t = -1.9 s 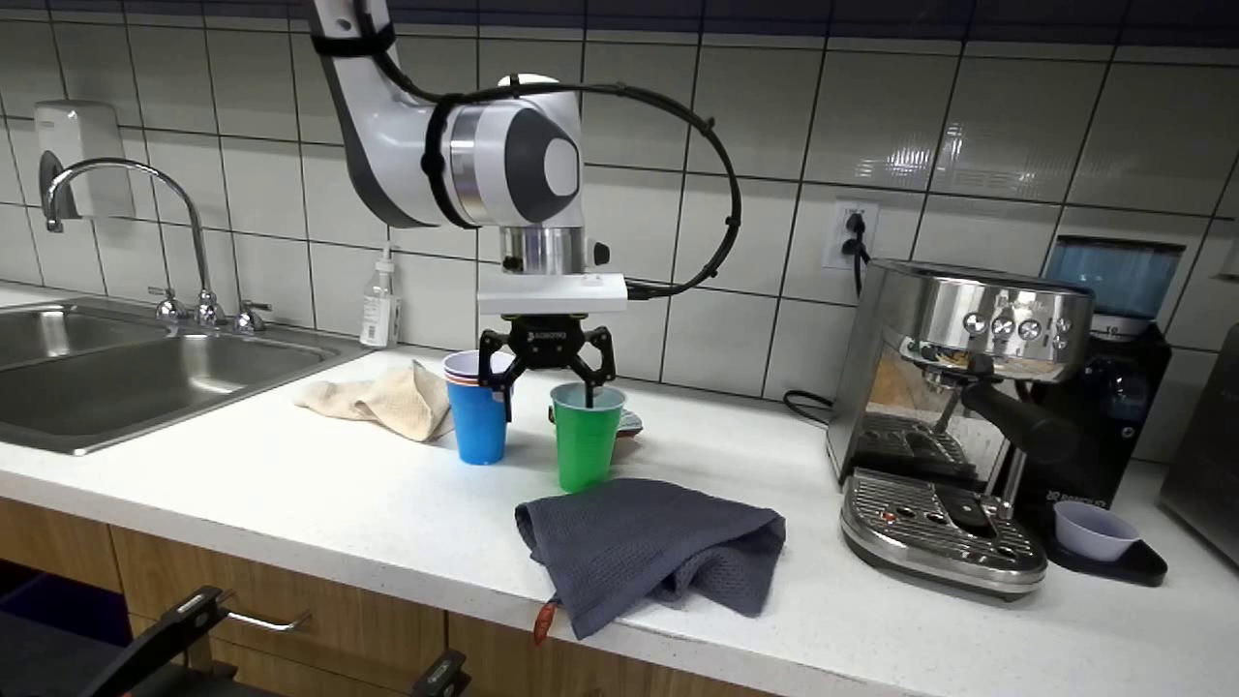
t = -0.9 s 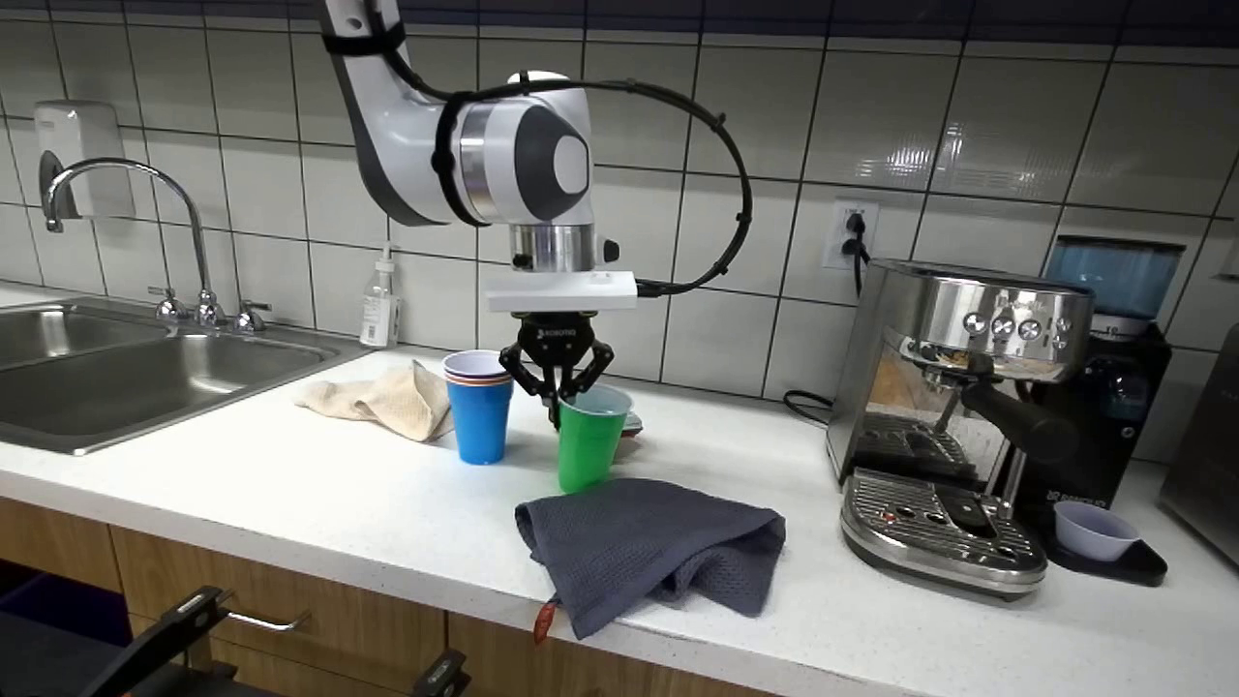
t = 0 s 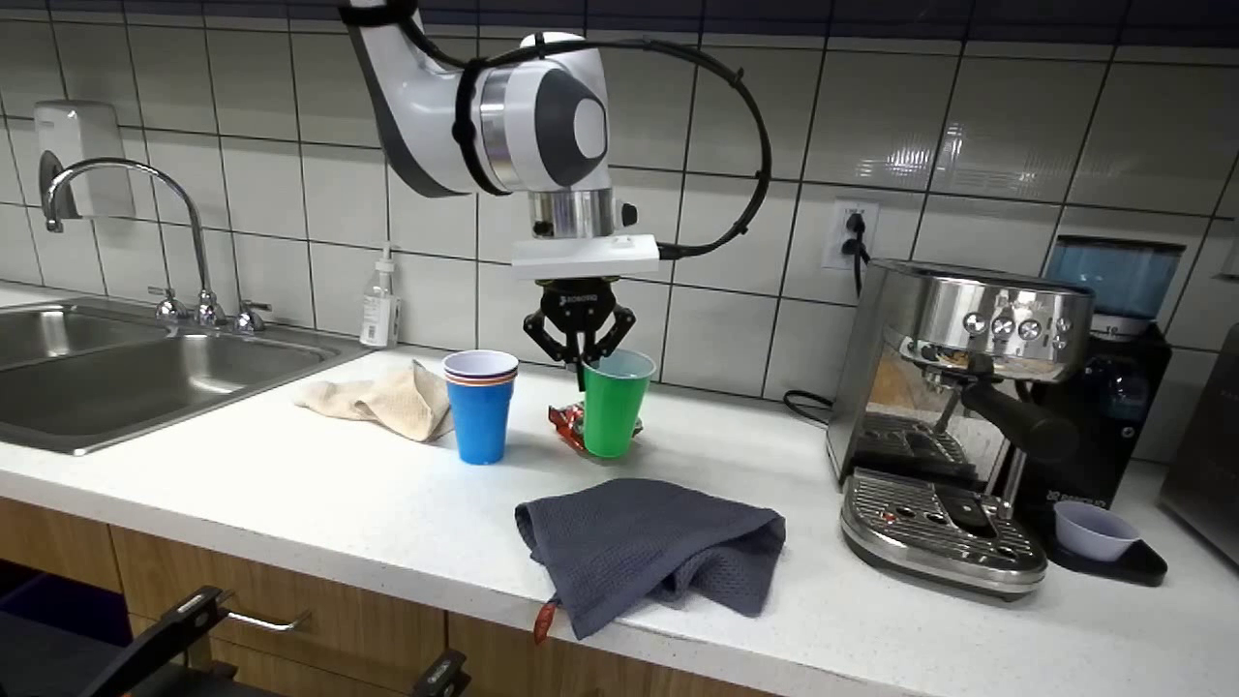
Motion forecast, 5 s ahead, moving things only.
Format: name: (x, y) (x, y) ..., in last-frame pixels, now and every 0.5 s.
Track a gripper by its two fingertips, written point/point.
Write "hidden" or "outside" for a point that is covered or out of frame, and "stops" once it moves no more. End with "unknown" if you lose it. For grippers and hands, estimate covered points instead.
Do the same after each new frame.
green plastic cup: (614, 403) (623, 361) (625, 316) (602, 292) (573, 283) (554, 285) (535, 287) (516, 289) (499, 296) (485, 302) (480, 310)
gripper: (585, 390)/(583, 391) (594, 350)/(592, 350) (596, 307)/(594, 307) (572, 283)/(570, 284) (543, 271)/(541, 271) (521, 265)/(519, 265) (504, 266)/(502, 266) (486, 277)/(484, 277) (466, 285)/(464, 285) (453, 288)/(451, 288) (449, 296)/(447, 297)

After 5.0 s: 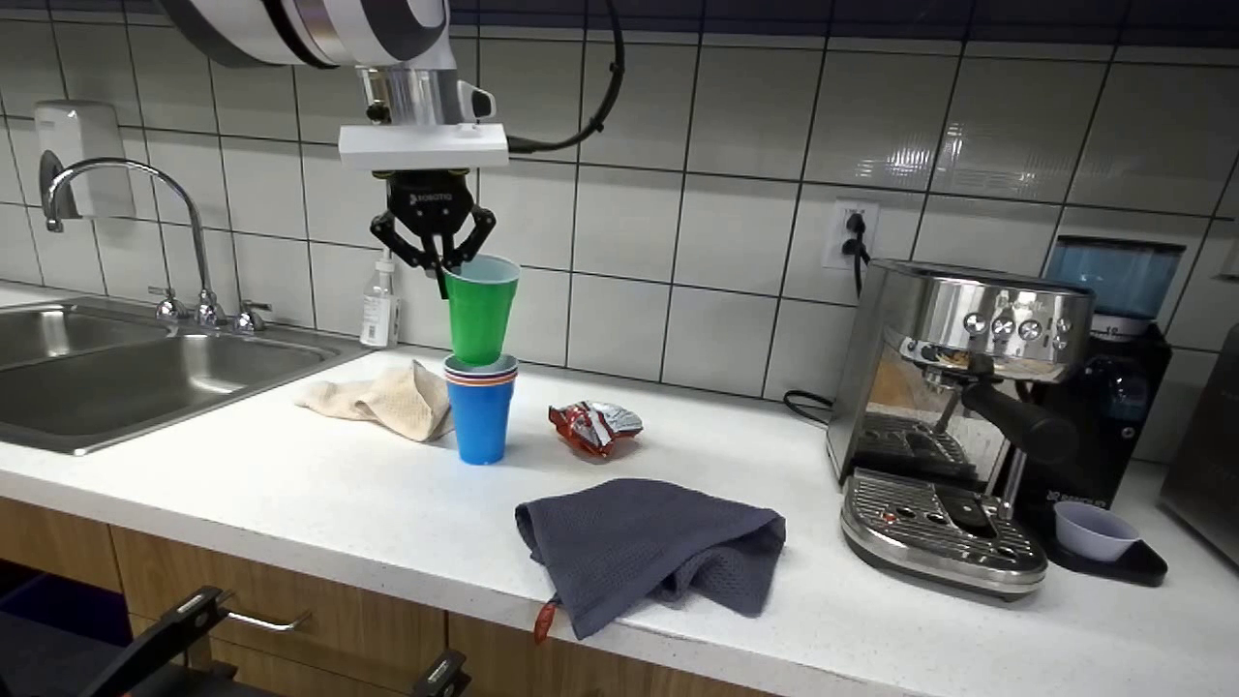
green plastic cup: (480, 310) (480, 321) (481, 347) (483, 375) (483, 399) stops
gripper: (449, 296)/(447, 297) (450, 309)/(447, 310) (455, 326)/(453, 326) (456, 334)/(454, 334) (476, 328)/(434, 336) (489, 319)/(415, 330) (481, 321)/(400, 323) (492, 311)/(407, 311) (504, 305)/(414, 302) (506, 292)/(410, 285) (500, 286)/(399, 277)

